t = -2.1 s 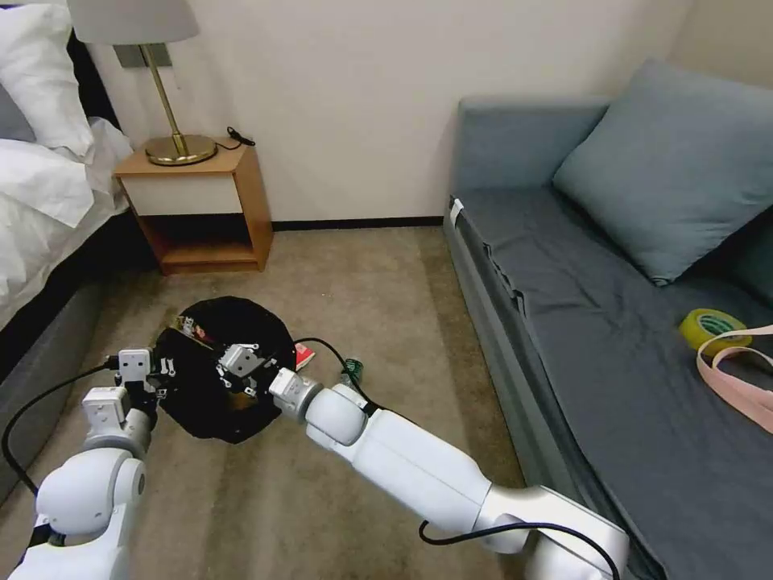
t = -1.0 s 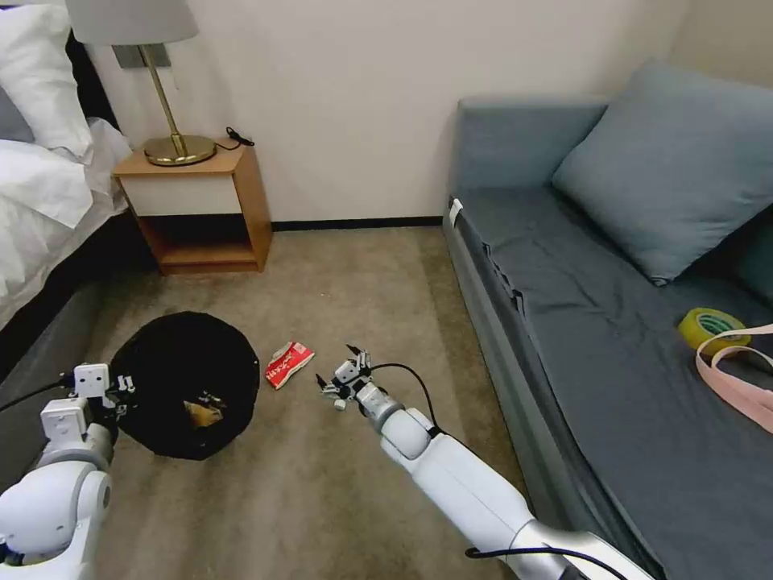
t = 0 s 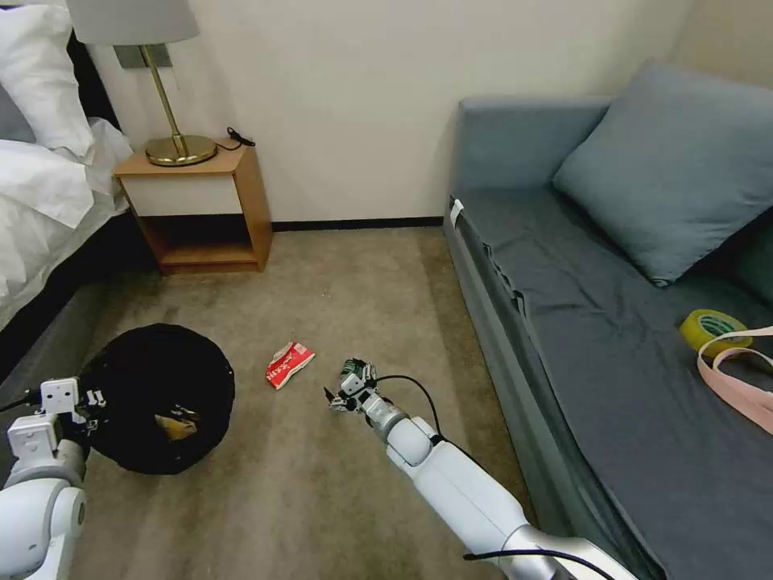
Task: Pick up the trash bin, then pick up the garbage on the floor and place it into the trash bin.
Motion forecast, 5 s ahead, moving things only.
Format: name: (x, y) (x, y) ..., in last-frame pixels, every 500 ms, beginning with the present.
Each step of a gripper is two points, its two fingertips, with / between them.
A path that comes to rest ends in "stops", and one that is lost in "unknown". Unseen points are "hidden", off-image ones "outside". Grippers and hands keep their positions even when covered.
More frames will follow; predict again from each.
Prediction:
trash bin with black liner: (158, 399) (157, 398) (157, 398) (158, 398) (159, 399) (161, 397) (165, 395) (164, 387) (154, 384) (155, 379) (158, 373)
plastic bottle with green label: (348, 382) (345, 394) (345, 407) (345, 434) (344, 465) (342, 500) stops
red and white wrapper: (289, 364) (285, 377) (284, 388) (279, 412) (273, 440) (266, 472) stops
brown and yellow snack bag: (178, 423) (178, 422) (178, 422) (178, 422) (179, 422) (181, 420) (186, 418) (187, 411) (179, 407) (181, 401) (185, 394)
robot's left gripper: (89, 381)/(91, 380) (89, 380)/(92, 379) (89, 379)/(92, 379) (89, 380)/(92, 380) (90, 381)/(93, 381) (93, 380)/(95, 380) (99, 377)/(102, 376) (96, 370)/(99, 370) (83, 372)/(86, 371) (82, 365)/(85, 365) (80, 362)/(83, 361)
robot's right gripper: (356, 360)/(327, 389) (357, 359)/(328, 388) (355, 360)/(326, 389) (354, 364)/(326, 393) (348, 367)/(322, 399) (344, 368)/(318, 402) (325, 374)/(302, 411) (290, 414)/(282, 459) (262, 432)/(260, 480) (263, 424)/(261, 471) (301, 417)/(275, 458)

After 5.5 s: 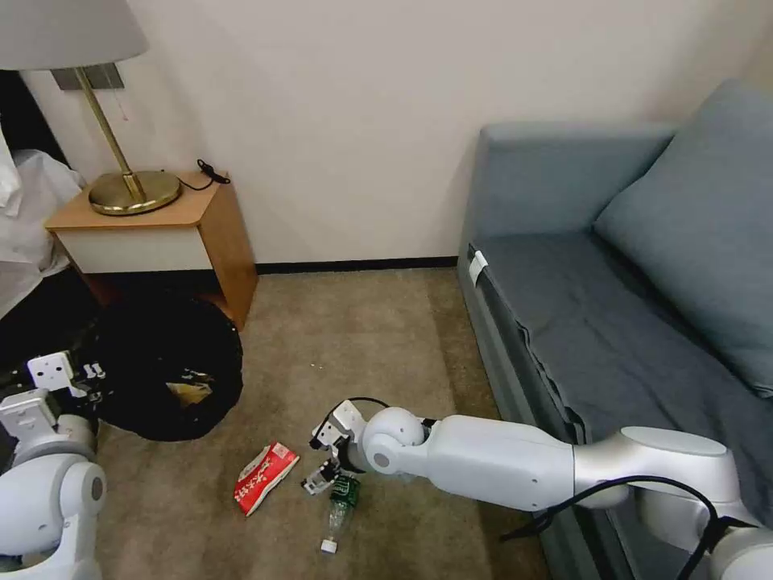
trash bin with black liner: (162, 367) (180, 364) (182, 362) (183, 362) (182, 359) (180, 354) (176, 359) (176, 369) (185, 370) (201, 364) (204, 361)
plastic bottle with green label: (342, 506) (342, 506) (342, 506) (342, 506) (344, 505) (354, 495) (353, 471) (342, 409) (299, 341) (228, 320) (209, 349)
brown and yellow snack bag: (190, 388) (208, 383) (209, 383) (211, 383) (210, 380) (208, 376) (205, 381) (203, 391) (210, 392) (223, 385) (226, 384)
robot's left gripper: (84, 356)/(87, 356) (106, 353)/(108, 352) (108, 352)/(111, 351) (112, 351)/(114, 351) (113, 347)/(116, 346) (111, 343)/(114, 342) (107, 344)/(110, 343) (103, 358)/(106, 357) (115, 356)/(117, 355) (132, 345)/(135, 345) (139, 346)/(141, 346)
robot's right gripper: (335, 451)/(303, 486) (347, 470)/(313, 505) (348, 480)/(313, 512) (357, 477)/(322, 507) (365, 479)/(331, 509) (366, 482)/(342, 504) (353, 479)/(345, 486) (347, 415)/(341, 419) (296, 313)/(288, 316) (235, 308)/(227, 312) (213, 337)/(195, 347)

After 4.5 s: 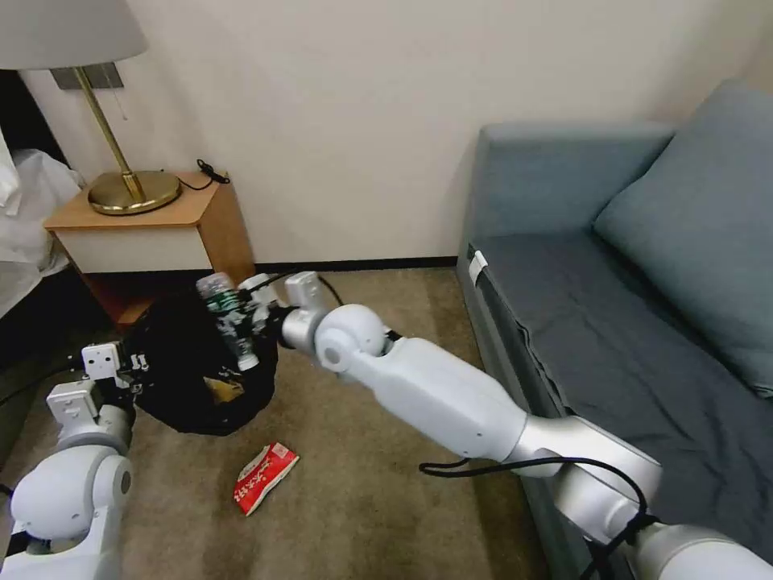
trash bin with black liner: (201, 364) (204, 361) (196, 362) (176, 361) (162, 363) (167, 366) (170, 367) (173, 367) (173, 369) (174, 369) (176, 358)
plastic bottle with green label: (228, 320) (209, 349) (207, 368) (172, 381) (158, 383) (164, 387) (166, 388) (169, 389) (170, 391) (170, 392) (171, 381)
red and white wrapper: (265, 477) (265, 477) (265, 477) (265, 477) (265, 477) (266, 477) (270, 477) (275, 477) (286, 498) (289, 530) (288, 531)
brown and yellow snack bag: (223, 385) (226, 384) (221, 384) (206, 381) (191, 383) (195, 387) (197, 387) (199, 388) (201, 389) (202, 388) (202, 379)
robot's left gripper: (132, 345)/(135, 345) (139, 346)/(141, 346) (134, 347)/(137, 347) (106, 346)/(108, 345) (92, 350)/(95, 350) (98, 353)/(101, 352) (100, 355)/(103, 354) stops
robot's right gripper: (235, 308)/(227, 312) (213, 337)/(195, 347) (227, 335)/(183, 359) (292, 325)/(249, 348) (369, 352)/(330, 372) (381, 364)/(342, 384) (381, 370)/(343, 390) (384, 370)/(346, 390) (388, 374)/(349, 392) (382, 381)/(344, 401) (367, 389)/(331, 415)

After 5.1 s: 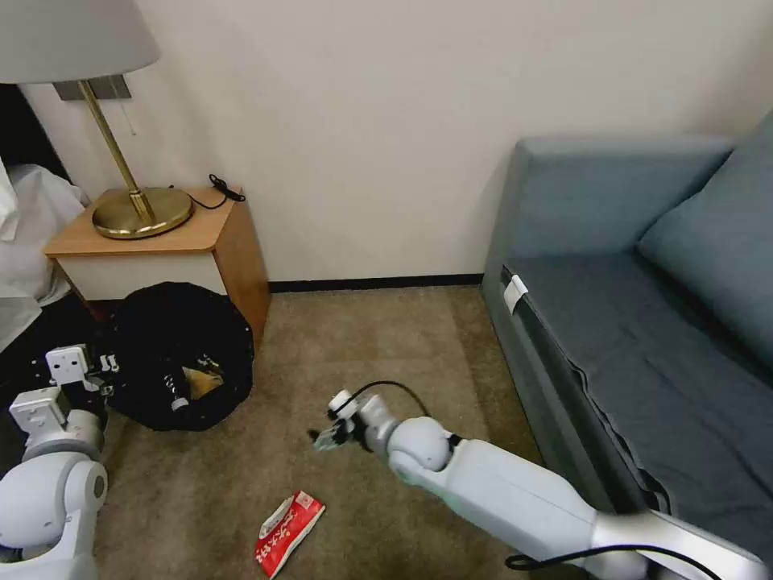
trash bin with black liner: (176, 356) (181, 356) (185, 356) (185, 355) (185, 353) (183, 355) (179, 358) (173, 361) (182, 364) (190, 365) (196, 364)
plastic bottle with green label: (172, 379) (178, 381) (184, 382) (184, 381) (185, 380) (182, 381) (178, 384) (171, 386) (179, 389) (186, 391) (192, 390)
red and white wrapper: (287, 532) (287, 532) (287, 532) (287, 532) (286, 533) (283, 527) (286, 508) (302, 431) (267, 333) (236, 299) (215, 362)
brown and yellow snack bag: (202, 377) (208, 377) (215, 377) (215, 375) (215, 375) (213, 376) (209, 379) (203, 381) (211, 385) (218, 386) (224, 386)
robot's left gripper: (103, 349)/(106, 348) (110, 339)/(112, 338) (111, 348)/(114, 347) (111, 347)/(114, 346) (110, 347)/(113, 346) (108, 349)/(111, 348) (103, 351)/(105, 350) (95, 354)/(98, 353) (104, 356)/(107, 355) (118, 356)/(121, 355) (125, 354)/(127, 354)
robot's right gripper: (359, 392)/(324, 420) (297, 420)/(279, 467) (282, 449)/(276, 501) (283, 477)/(284, 528) (284, 494)/(286, 535) (287, 509)/(287, 521) (297, 507)/(297, 507) (336, 423)/(336, 423) (346, 309)/(346, 310) (228, 300)/(228, 300) (219, 341)/(215, 345)

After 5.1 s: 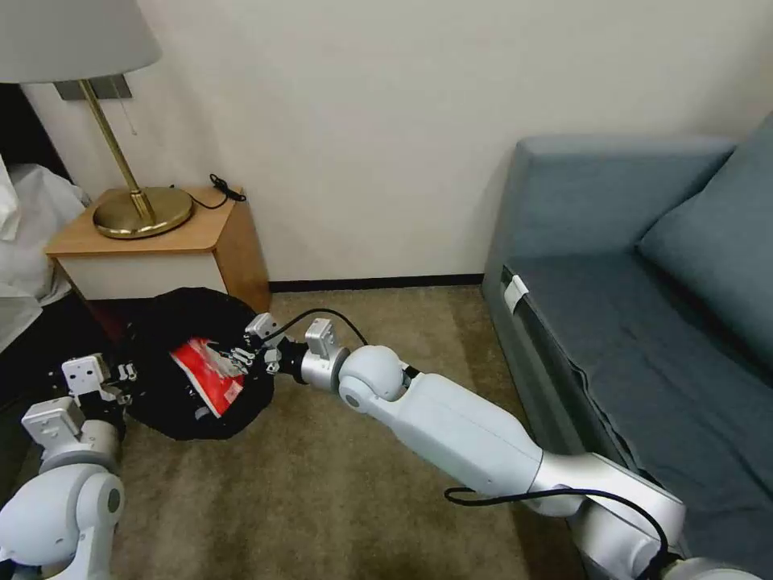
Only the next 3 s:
trash bin with black liner: (197, 364) (188, 371) (196, 404) (199, 439) (200, 461) stops
plastic bottle with green label: (193, 390) (187, 398) (204, 428) hidden hidden hidden hidden
red and white wrapper: (210, 375) (211, 377) (217, 404) (217, 433) (216, 451) stops
brown and yellow snack bag: (225, 385) (220, 393) (234, 416) (231, 443) (227, 460) stops
robot's left gripper: (124, 354)/(126, 353) (115, 363)/(118, 362) (124, 415)/(126, 413) (136, 472)/(138, 470) (99, 492)/(132, 470) outside/(78, 450) (66, 349)/(143, 343)
robot's right gripper: (222, 339)/(214, 347) (306, 286)/(277, 305) (417, 303)/(378, 312) (421, 313)/(383, 323) (420, 320)/(381, 330) stops

